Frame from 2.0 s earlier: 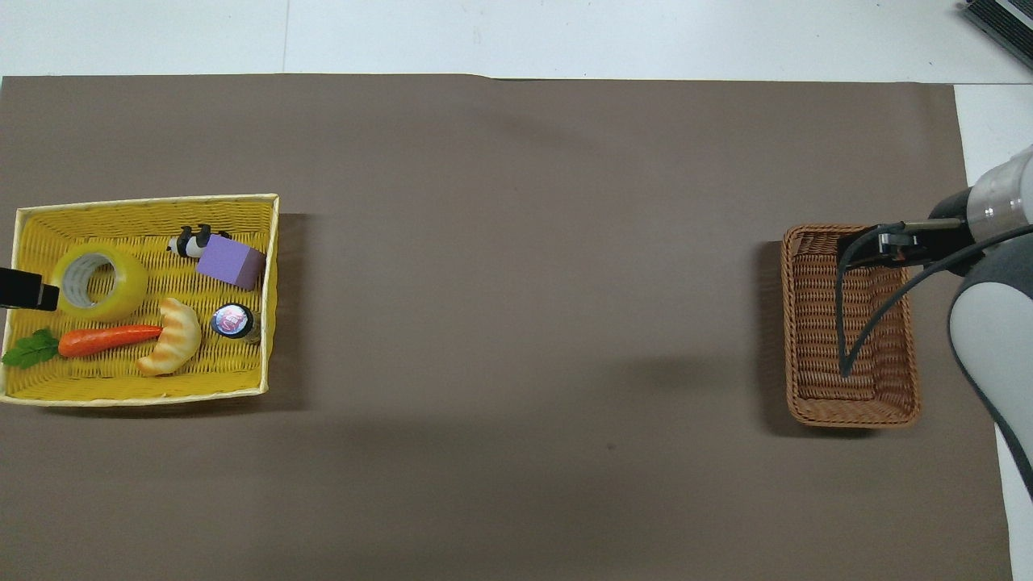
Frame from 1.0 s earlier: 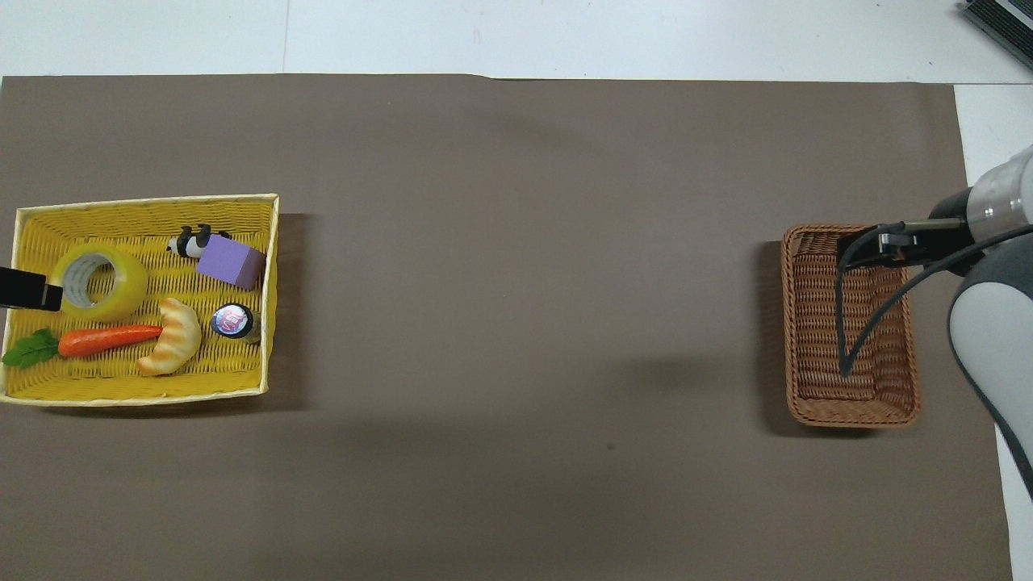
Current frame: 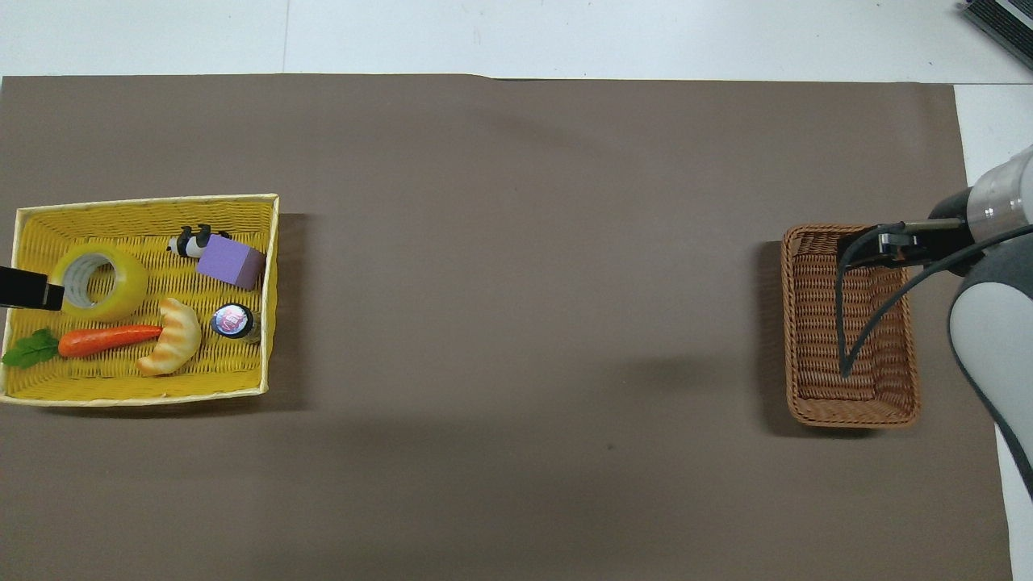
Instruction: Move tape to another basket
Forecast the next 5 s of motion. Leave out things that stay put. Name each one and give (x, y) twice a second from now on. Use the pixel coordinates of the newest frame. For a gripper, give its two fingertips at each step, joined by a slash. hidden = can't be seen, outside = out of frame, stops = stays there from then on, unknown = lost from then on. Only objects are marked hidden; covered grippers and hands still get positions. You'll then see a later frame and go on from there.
yellow tape roll: (100, 282) (100, 282) (100, 282) (100, 282) (100, 282) (100, 282) (100, 282) (100, 282) (99, 281) (94, 273) (127, 255)
robot's left gripper: (51, 297)/outside (51, 297)/outside (42, 271)/outside (31, 260)/outside (43, 266)/outside (72, 268)/(7, 255) (68, 279)/(8, 261) (80, 278)/(28, 263) (68, 274)/(55, 270) (64, 266)/(50, 262) (76, 247)/(62, 243)
robot's right gripper: (924, 263)/(842, 261) (924, 263)/(842, 261) (933, 264)/(852, 262) (935, 260)/(855, 265) (901, 274)/(828, 278) (852, 301)/(790, 302) (820, 313)/(770, 316) (776, 320)/(736, 319) (726, 315)/(694, 316) (632, 309)/(597, 305) (568, 295)/(535, 282)

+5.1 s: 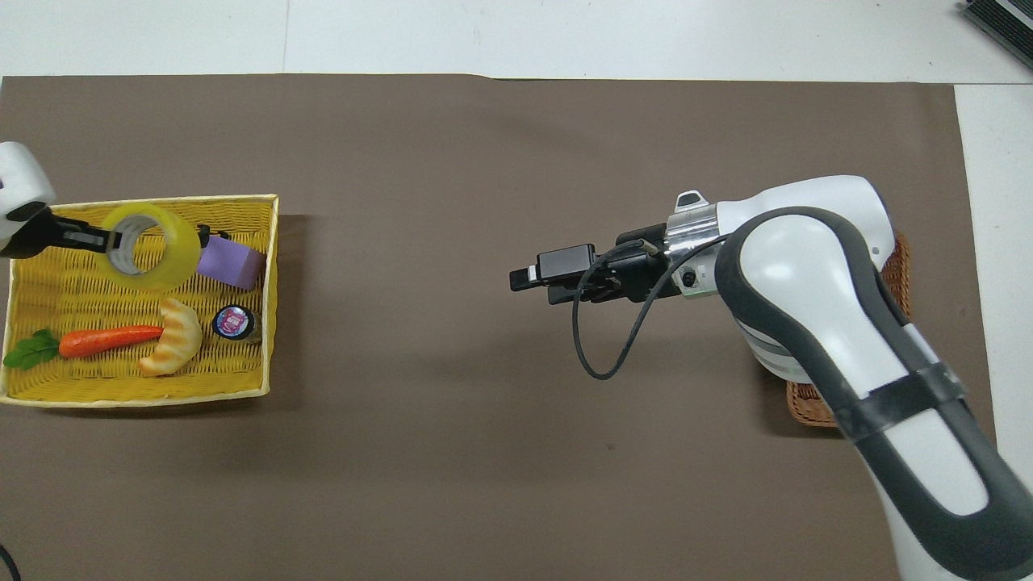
yellow tape roll: (152, 247) (268, 237) (349, 247) (392, 260) (432, 285) (450, 287) (464, 278) (480, 281) (542, 257) (693, 258) (821, 279)
robot's left gripper: (112, 239)/(98, 235) (237, 232)/(223, 231) (321, 244)/(308, 245) (364, 258)/(351, 259) (406, 284)/(393, 285) (417, 287)/(404, 288) (430, 280)/(383, 284) (429, 269)/(369, 276) (360, 225)/(296, 228) (259, 199)/(181, 197) (158, 205)/(68, 201)
robot's right gripper: (548, 295)/(513, 282) (511, 300)/(475, 285) (475, 299)/(437, 284) (463, 294)/(423, 279) (471, 287)/(432, 271) (454, 279)/(436, 271) (451, 282)/(447, 280) (456, 276)/(456, 276) (516, 251)/(516, 251) (661, 256)/(661, 256) (804, 277)/(804, 277)

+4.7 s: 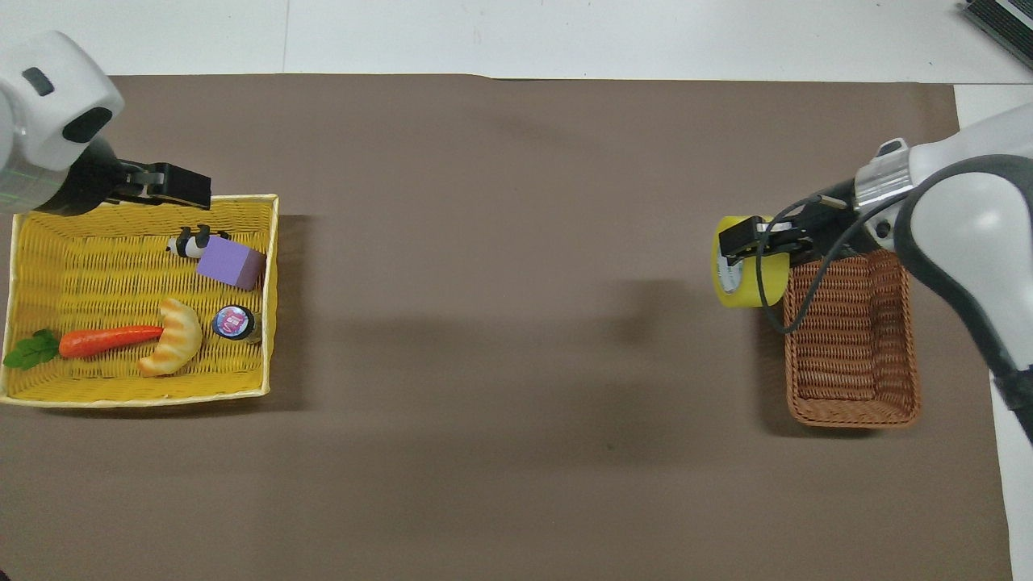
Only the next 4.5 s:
yellow tape roll: (751, 261) (872, 292) (898, 323) (872, 339) (852, 344) (834, 347) stops
robot's left gripper: (199, 198)/(114, 193) (147, 207)/(55, 202) (139, 210)/(46, 204) (136, 210)/(42, 204) (126, 209)/(33, 205) stops
robot's right gripper: (721, 260)/(721, 260) (865, 295)/(865, 295) (867, 331)/(867, 331) (854, 344)/(842, 347) (892, 326)/(838, 337) (925, 292)/(864, 303) (932, 260)/(860, 265) (949, 260)/(868, 259) (963, 255)/(879, 253) (969, 268)/(884, 265)

